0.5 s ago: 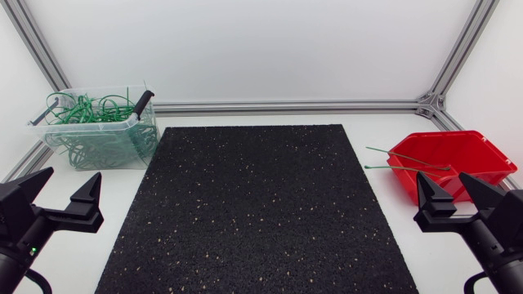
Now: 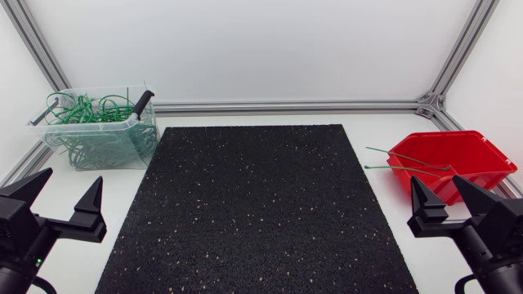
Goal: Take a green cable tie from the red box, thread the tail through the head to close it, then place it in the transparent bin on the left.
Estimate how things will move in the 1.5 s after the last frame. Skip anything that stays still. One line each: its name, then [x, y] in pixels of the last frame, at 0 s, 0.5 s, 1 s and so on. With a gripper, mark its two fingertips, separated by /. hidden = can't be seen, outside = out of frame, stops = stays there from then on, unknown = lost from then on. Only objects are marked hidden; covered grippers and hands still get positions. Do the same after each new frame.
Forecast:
robot's left gripper: [53, 168]/[106, 178] [60, 173]/[114, 187] [61, 178]/[113, 187] [60, 182]/[107, 184]

